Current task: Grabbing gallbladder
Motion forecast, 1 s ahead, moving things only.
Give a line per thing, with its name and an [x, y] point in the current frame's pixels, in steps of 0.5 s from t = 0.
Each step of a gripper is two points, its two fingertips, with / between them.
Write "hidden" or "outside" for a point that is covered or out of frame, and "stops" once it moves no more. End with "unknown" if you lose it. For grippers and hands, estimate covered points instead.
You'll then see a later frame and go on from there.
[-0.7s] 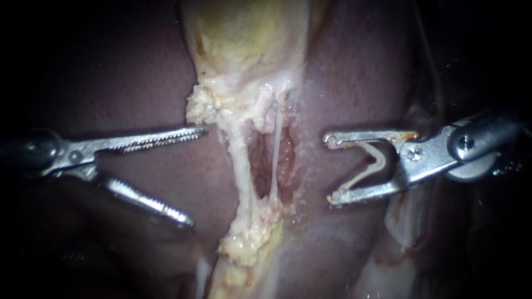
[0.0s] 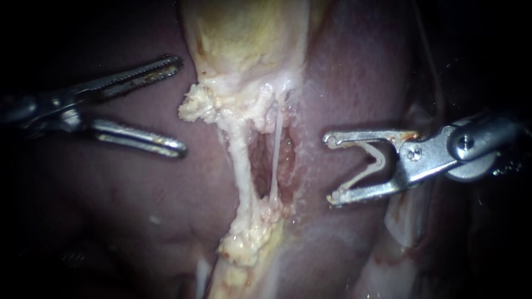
left gripper: [180, 61]/[185, 151] [216, 89]/[222, 114] [197, 75]/[204, 87]

